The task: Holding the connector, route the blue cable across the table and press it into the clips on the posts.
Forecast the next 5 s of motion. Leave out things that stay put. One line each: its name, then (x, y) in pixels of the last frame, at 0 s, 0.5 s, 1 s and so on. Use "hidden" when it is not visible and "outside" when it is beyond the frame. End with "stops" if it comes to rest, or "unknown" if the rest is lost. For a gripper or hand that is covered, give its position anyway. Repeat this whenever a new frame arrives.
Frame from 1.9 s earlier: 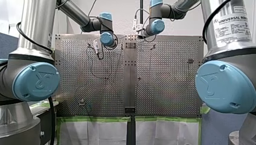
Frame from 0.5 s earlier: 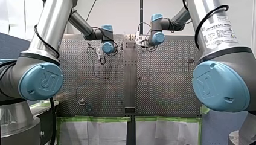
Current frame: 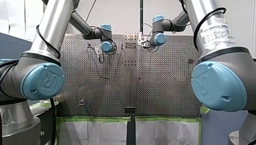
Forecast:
robot's left gripper: (113, 47) (113, 49) (114, 50) (113, 49) (114, 47) (116, 42) (124, 41) (130, 41) (130, 44) (130, 46) (130, 43)
robot's right gripper: (144, 45) (145, 46) (145, 46) (146, 47) (146, 47) (146, 49) (147, 52) (149, 53) (151, 55) stops

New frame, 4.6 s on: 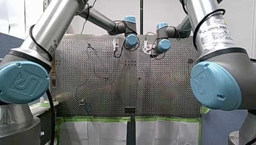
robot's left gripper: (130, 45) (130, 43) (131, 46) (130, 47) (132, 52) (131, 58) (131, 64) (130, 77) (132, 75) (134, 80) (133, 80)
robot's right gripper: (151, 55) (151, 55) (151, 55) (152, 55) (152, 55) (153, 62) (152, 67) (152, 70) (153, 75) (154, 78) (156, 77)

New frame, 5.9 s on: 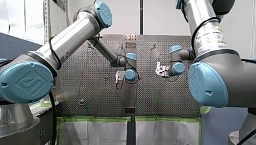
robot's left gripper: (133, 77) (133, 80) (132, 78) (136, 74) (145, 74) (147, 80) (152, 79) (152, 71) (153, 76) (152, 78) (150, 76)
robot's right gripper: (164, 75) (168, 75) (173, 75) stops

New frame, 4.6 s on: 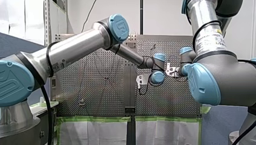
blue cable with connector: (109, 76) (109, 76) (109, 76) (109, 76) (109, 75) (110, 74) (110, 73) (111, 72) stops
robot's left gripper: (152, 79) (150, 76) (150, 77) (150, 77) (150, 75) (152, 68) (153, 63) (154, 58) (154, 53) (151, 51) (147, 50)
robot's right gripper: (174, 75) (174, 75) (174, 75) (174, 75) (174, 73) (173, 63) (173, 56) (173, 49) (170, 40) (169, 40) (167, 40)

